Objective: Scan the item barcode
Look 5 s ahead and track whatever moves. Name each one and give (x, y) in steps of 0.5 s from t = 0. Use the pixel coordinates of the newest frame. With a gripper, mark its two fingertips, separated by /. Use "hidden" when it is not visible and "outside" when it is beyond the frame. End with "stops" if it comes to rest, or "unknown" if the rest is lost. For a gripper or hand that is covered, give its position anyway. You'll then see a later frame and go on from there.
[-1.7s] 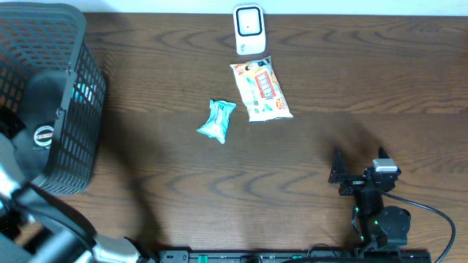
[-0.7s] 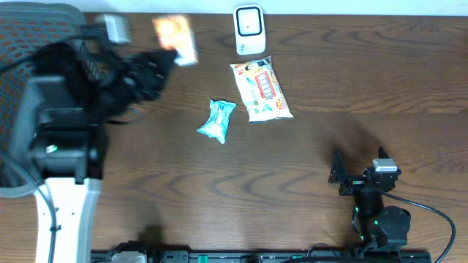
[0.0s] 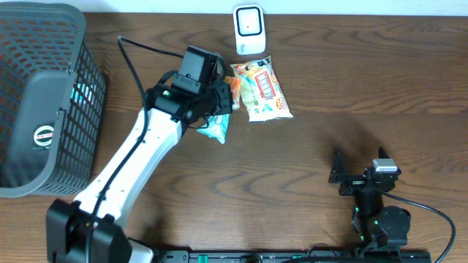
small orange packet: (231, 93) (234, 111) (236, 121) stops
robot's left gripper: (224, 98)/(225, 98) (219, 102)/(229, 101) (208, 93)/(231, 94) (142, 44)/(172, 41) (43, 39)/(73, 25) outside/(3, 42) outside/(3, 67) outside outside/(5, 92) outside/(9, 98) outside/(17, 104)

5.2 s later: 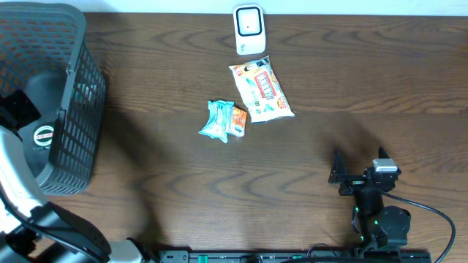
dark green box with round white label: (44, 137) (44, 137) (43, 138) (42, 139) (41, 141) (40, 144) (39, 145) hidden hidden hidden hidden
robot's left gripper: outside/(26, 108) (26, 135)/(55, 125) (38, 143)/(64, 135) (31, 139)/(54, 133) (27, 140)/(56, 131) (33, 145)/(60, 134) (37, 142)/(55, 133) outside (78, 13)/(101, 9) (201, 54)/(222, 53) (213, 72)/(238, 72)

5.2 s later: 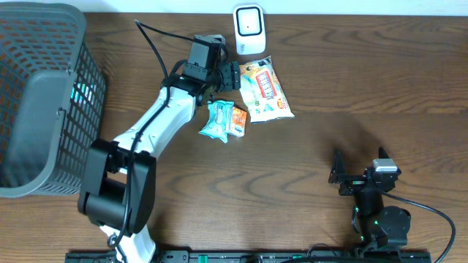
robot's left gripper: (212, 72)/(237, 71) (166, 99)/(205, 98) (144, 121)/(186, 119) (142, 127)/(185, 126) (141, 132)/(184, 130) (139, 138)/(182, 136) (130, 146)/(175, 144) (117, 175)/(162, 174) (107, 209)/(149, 205) (104, 207)/(145, 201) (85, 198)/(127, 185)

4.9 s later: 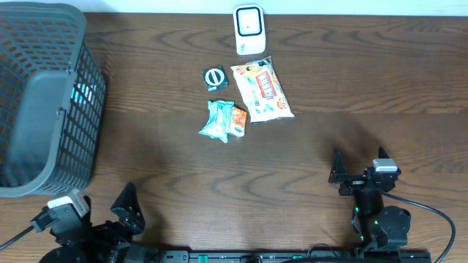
robot's right gripper: (337, 149)/(377, 148) (337, 149)/(377, 148) (337, 149)/(377, 148) (337, 149)/(376, 148) (337, 149)/(377, 148) (337, 149)/(377, 148) (337, 149)/(377, 148) (313, 162)/(325, 154) (333, 149)/(353, 131) (290, 110)/(323, 101) (258, 119)/(290, 112)

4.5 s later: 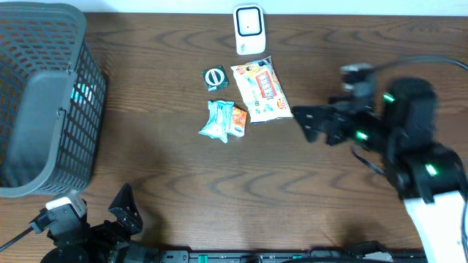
large white printed packet: (262, 90) (262, 90) (262, 90) (262, 90) (262, 90) (262, 90) (262, 90) (263, 91) (285, 104) (290, 106) (289, 106)
robot's right gripper: (290, 110)/(323, 101) (258, 119)/(290, 112) (256, 119)/(289, 113) (254, 118)/(286, 113) (250, 97)/(283, 91) (252, 86)/(283, 83) (254, 68)/(285, 61) (271, 92)/(296, 86) (305, 109)/(328, 103) (268, 97)/(302, 86) (266, 116)/(296, 100)

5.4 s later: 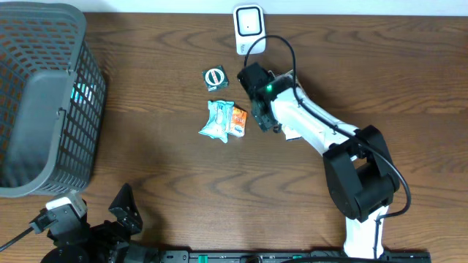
large white printed packet: (288, 105) (299, 101) (299, 102) (280, 113) (266, 135) (268, 142) (268, 142) (267, 142) (276, 129) (282, 118) (286, 110)
robot's right gripper: (272, 118)/(301, 101) (279, 117)/(307, 101) (303, 113)/(303, 113) (270, 120)/(270, 120) (264, 113)/(264, 113) (282, 119)/(287, 119) (247, 143)/(277, 124) (250, 150)/(278, 131) (280, 129)/(288, 125) (276, 121)/(276, 121) (274, 114)/(275, 114)

